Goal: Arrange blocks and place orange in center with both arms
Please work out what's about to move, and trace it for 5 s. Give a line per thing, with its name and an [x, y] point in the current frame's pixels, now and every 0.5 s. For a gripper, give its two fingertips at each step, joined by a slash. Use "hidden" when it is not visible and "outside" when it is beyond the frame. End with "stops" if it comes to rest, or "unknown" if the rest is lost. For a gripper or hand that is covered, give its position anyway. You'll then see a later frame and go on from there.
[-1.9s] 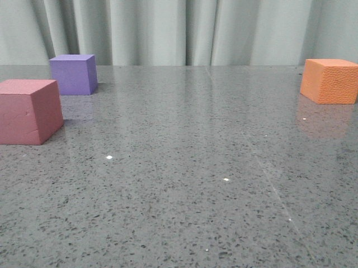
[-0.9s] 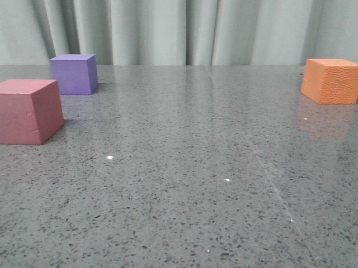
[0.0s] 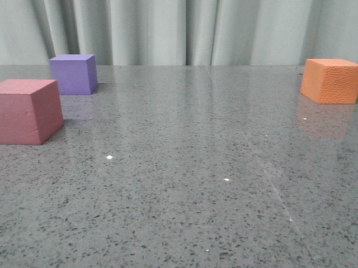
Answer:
orange block: [329, 81] [329, 81] [329, 81] [329, 81] [329, 81] [330, 81] [332, 80] [283, 37] [207, 57] [179, 78] [171, 86]
robot's right gripper: outside outside outside outside [316, 51]/[357, 52] [314, 62]/[353, 64] [316, 76]/[345, 77] [282, 28]/[312, 30] [184, 47]/[215, 52] [162, 77]/[192, 81] [154, 81]/[194, 88]

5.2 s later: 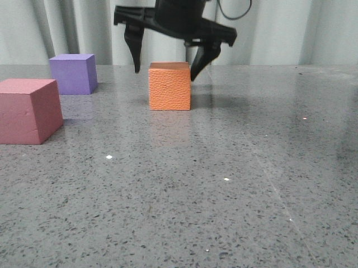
robot's right gripper: [149, 66]/[189, 73] outside outside outside outside outside outside outside stops

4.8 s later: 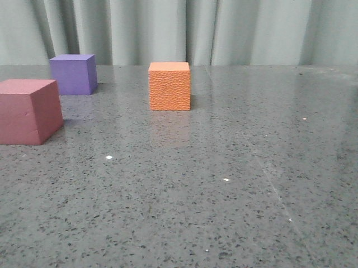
robot's left gripper: outside outside outside outside outside outside outside [147, 9]/[190, 2] [148, 42]/[189, 37] [152, 74]/[191, 72] [158, 77]/[185, 75]

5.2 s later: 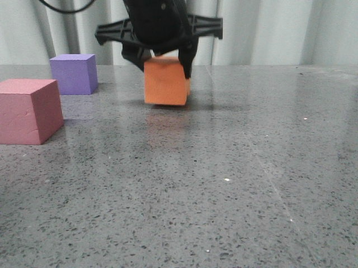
orange block: [167, 80] [122, 0] [54, 32] [50, 65] [52, 81] [54, 87] stops
robot's left gripper: [159, 72]/[184, 70] outside [33, 22]/[62, 18] [44, 54]/[71, 52] [43, 68]/[70, 66] [47, 81]/[78, 79] [35, 63]/[77, 58] outside outside outside outside

